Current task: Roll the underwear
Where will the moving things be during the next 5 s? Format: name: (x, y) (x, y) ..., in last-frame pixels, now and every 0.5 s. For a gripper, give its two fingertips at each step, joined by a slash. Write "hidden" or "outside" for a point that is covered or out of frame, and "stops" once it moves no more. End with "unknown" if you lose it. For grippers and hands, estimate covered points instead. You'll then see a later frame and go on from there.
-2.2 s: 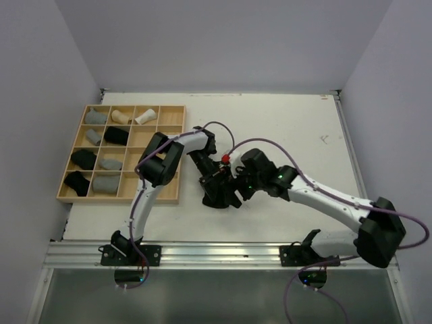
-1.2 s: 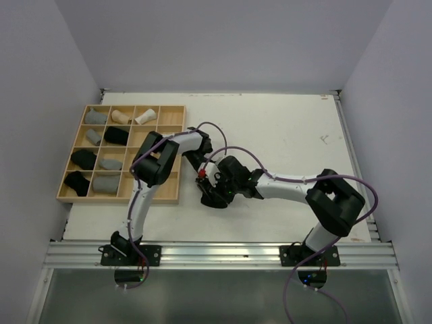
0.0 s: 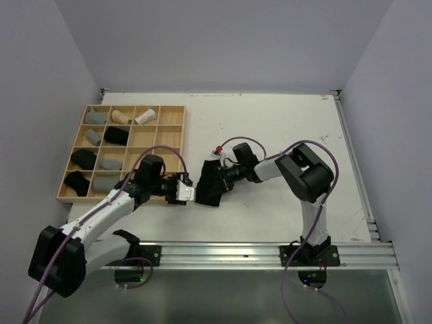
robot's left gripper: (192, 182)/(191, 197) (205, 193)/(201, 204) (205, 198)/(202, 202) (205, 197)/(203, 201) (207, 195)/(206, 197) (206, 199)/(206, 200) (206, 200)/(205, 201) (205, 178)/(204, 180) (168, 135)/(171, 145) (189, 184)/(186, 197) (200, 187)/(195, 198)
robot's right gripper: (209, 197)/(209, 197) (209, 197)/(209, 197) (208, 196)/(210, 195) (229, 163)/(242, 160) (228, 189)/(238, 178) (221, 207)/(226, 191) (214, 204)/(215, 197) (211, 204)/(212, 201) (202, 200)/(203, 199) stops

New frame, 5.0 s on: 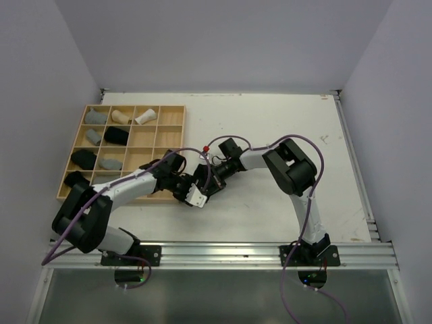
black underwear: (204, 182) (206, 181) (208, 180) (207, 184) (206, 187) (206, 189) (206, 189) (206, 187) (207, 185) (216, 184) (215, 181)
robot's left gripper: (200, 187)/(195, 198) (200, 192)/(200, 192) (206, 189)/(206, 189) (207, 192)/(206, 192) (206, 194)/(205, 195) (203, 171)/(202, 175) (174, 162)/(175, 173) (189, 182)/(187, 195) (199, 189)/(196, 197) (209, 189)/(209, 189) (211, 184)/(211, 184)
robot's right gripper: (203, 199)/(204, 199) (214, 182)/(223, 182) (236, 166)/(246, 161) (214, 198)/(221, 185) (208, 198)/(209, 195) (208, 200)/(208, 199) (202, 195)/(203, 195) (200, 195)/(200, 195) (205, 195)/(206, 196) (225, 184)/(232, 186) (231, 176)/(238, 171)

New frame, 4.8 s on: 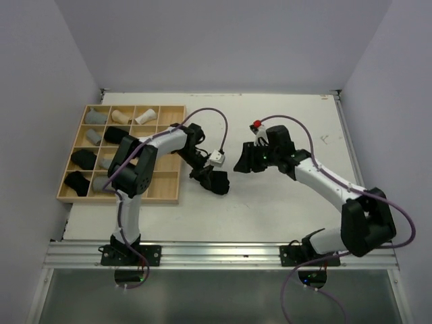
black underwear: (215, 182) (214, 181) (213, 181) (210, 182) (206, 183) (208, 181) (209, 185) (212, 186) (213, 185) (204, 143) (165, 100)
robot's left gripper: (211, 186)/(211, 186) (211, 184)/(211, 184) (211, 185)/(210, 185) (208, 183)/(207, 186) (191, 149)/(191, 160) (193, 174)/(191, 190) (205, 179)/(201, 194) (209, 186)/(207, 192) (211, 188)/(209, 193) (207, 145)/(209, 149) (158, 90)/(163, 93)
robot's right gripper: (234, 169)/(241, 168) (221, 187)/(228, 178) (212, 189)/(217, 179) (210, 186)/(211, 185) (210, 183)/(211, 183) (211, 183)/(212, 183) (213, 189)/(214, 190) (214, 190)/(215, 191) (232, 174)/(240, 176) (245, 168)/(254, 171) (245, 167)/(260, 171)

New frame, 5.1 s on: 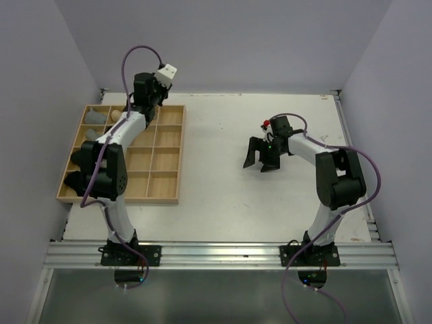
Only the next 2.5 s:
black underwear: (158, 95) (169, 113) (173, 115) stops
robot's left gripper: (157, 89)/(162, 92) (163, 109)/(167, 113) (172, 115)/(175, 118) (169, 118)/(172, 122) (168, 118)/(173, 123) (165, 113)/(175, 122)

